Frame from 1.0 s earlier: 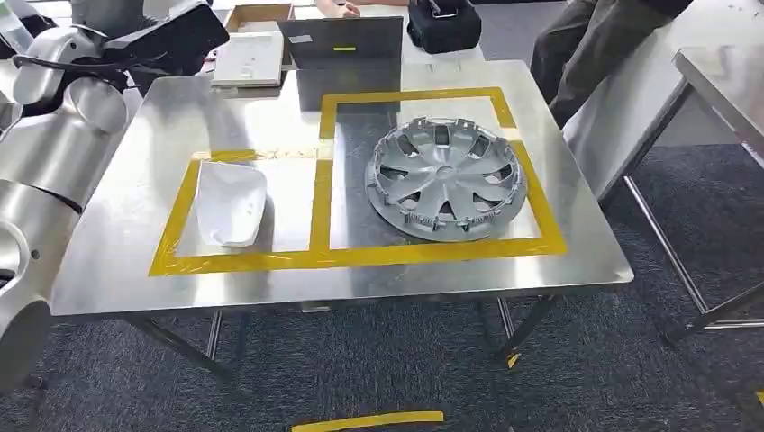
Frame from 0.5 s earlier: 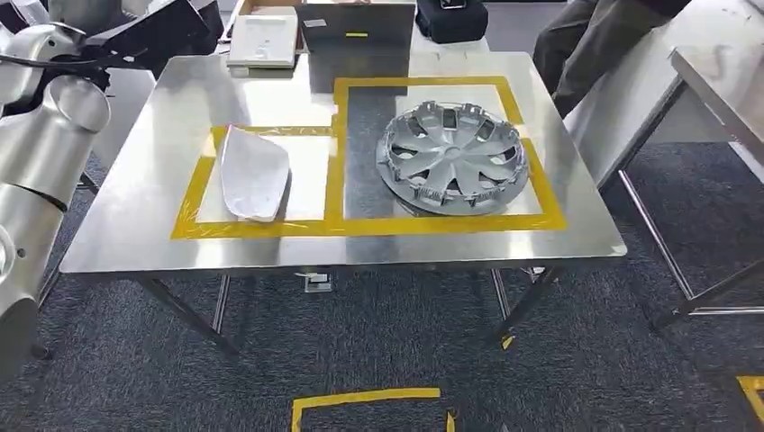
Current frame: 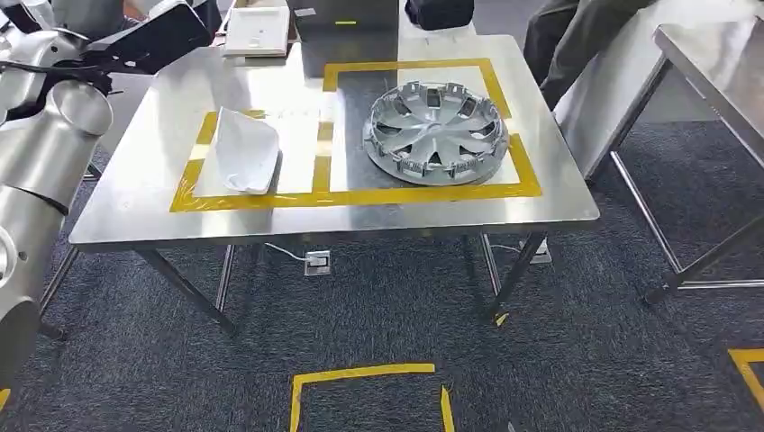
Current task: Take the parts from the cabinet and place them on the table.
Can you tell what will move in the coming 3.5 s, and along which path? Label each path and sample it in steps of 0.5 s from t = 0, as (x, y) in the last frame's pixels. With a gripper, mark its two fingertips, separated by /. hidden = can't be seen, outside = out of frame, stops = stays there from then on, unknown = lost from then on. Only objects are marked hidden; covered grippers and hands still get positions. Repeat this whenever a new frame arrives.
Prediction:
white plastic mirror cover: (246, 152) (247, 131) (248, 110) (250, 97) (265, 81) (286, 66) stops
left gripper: (149, 43)/(201, 45) (87, 100)/(126, 97) (24, 158)/(51, 150) outside outside outside outside outside

